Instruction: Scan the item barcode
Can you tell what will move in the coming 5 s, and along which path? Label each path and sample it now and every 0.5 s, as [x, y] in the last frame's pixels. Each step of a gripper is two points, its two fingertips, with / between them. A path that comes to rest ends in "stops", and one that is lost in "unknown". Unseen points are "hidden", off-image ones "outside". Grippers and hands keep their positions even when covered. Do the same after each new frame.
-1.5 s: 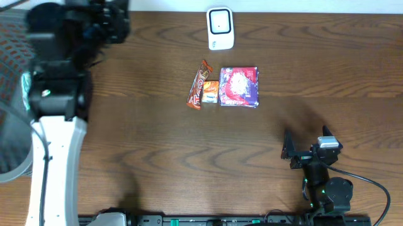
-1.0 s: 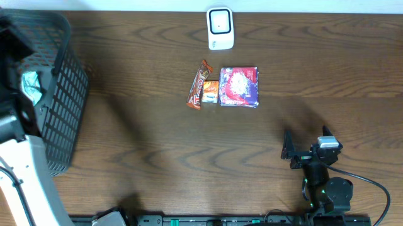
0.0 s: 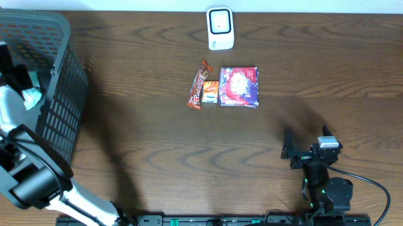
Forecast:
teal packet: [31, 89] [32, 89] [33, 89] [21, 76] hidden hidden [175, 69] [177, 76] [179, 83] [180, 87] [180, 87]
robot's left gripper: [1, 78]/[21, 74] [19, 85]/[37, 82] [29, 91]/[46, 87] [30, 85]/[32, 84] outside [125, 41]/[128, 40] [175, 70]/[180, 70] [175, 78]/[183, 78] [172, 72]/[193, 71] [123, 71]/[157, 67] [111, 109]/[146, 104]

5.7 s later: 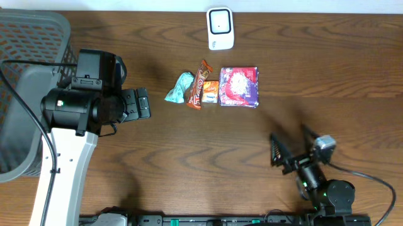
red and purple square packet: [239, 87] [239, 87] [239, 87] [239, 87] [239, 87] [239, 87] [239, 87] [238, 87] [244, 91] [260, 94] [263, 94]
robot's right gripper: [273, 135]/[300, 125] [271, 150]/[282, 129] [272, 108]/[297, 104] [263, 82]/[289, 82] [252, 78]/[276, 81] [247, 84]/[270, 89] [244, 84]/[265, 89] [240, 88]/[260, 92] [247, 100]/[247, 100] [273, 99]/[273, 99] [272, 96]/[272, 96]

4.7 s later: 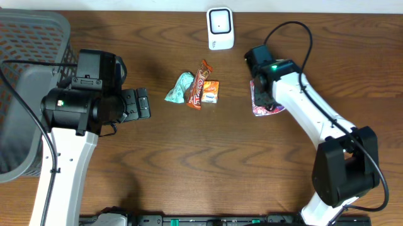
red and purple square packet: [268, 95] [260, 93] [251, 91] [250, 92] [252, 93] [249, 94] [234, 98] [230, 99] stops
robot's right gripper: [276, 98]/[276, 98] [270, 97]/[270, 97] [240, 98]/[242, 98] [230, 87]/[238, 85] [281, 80]/[283, 80] [259, 93]/[260, 93] [229, 100]/[234, 100] [225, 101]/[234, 100] [219, 102]/[233, 101] [211, 105]/[227, 102] [212, 103]/[226, 99]

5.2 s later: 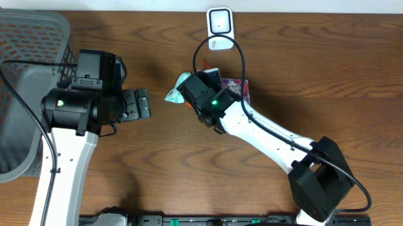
red and purple square packet: [230, 99] [230, 99] [230, 99] [232, 98] [233, 98] [233, 98] [233, 98] [234, 99] [259, 94] [271, 92] [257, 98]
robot's right gripper: [211, 103]/[226, 99] [212, 108]/[228, 104] [215, 110]/[226, 107] [231, 98]/[231, 98] [269, 84]/[269, 84] [255, 88]/[274, 91] [240, 91]/[257, 96] [242, 102]/[242, 102] [284, 88]/[284, 88] [290, 93]/[291, 93] [239, 97]/[262, 92]

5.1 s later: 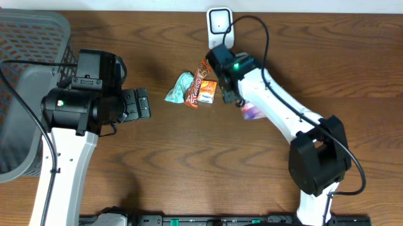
red and purple square packet: [254, 99] [251, 101] [247, 97] [241, 66] [235, 36] [224, 22] [266, 32] [339, 61] [354, 88] stops
robot's right gripper: [234, 92]/[258, 88] [248, 92]/[278, 86] [254, 107]/[275, 107] [259, 111]/[259, 111] [252, 61]/[252, 61] [217, 29]/[217, 29] [261, 44]/[261, 44] [345, 67]/[363, 83] [330, 68]/[348, 83] [328, 72]/[331, 73] [343, 83]/[343, 83]

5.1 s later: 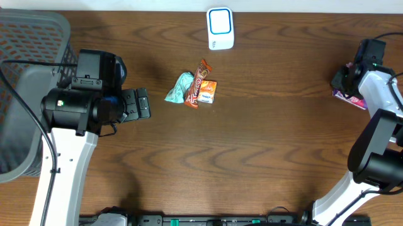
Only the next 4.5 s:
red and purple square packet: [353, 87] [355, 86] [357, 85] [360, 83] [366, 84] [370, 85] stops
robot's right gripper: [344, 85]/[344, 85] [339, 82]/[339, 82] [331, 81]/[331, 81] [351, 97]/[351, 97] [349, 98]/[350, 98] [296, 84]/[304, 88] [241, 95]/[264, 100] [209, 109]/[233, 113] [194, 117]/[218, 118] [194, 116]/[218, 118]

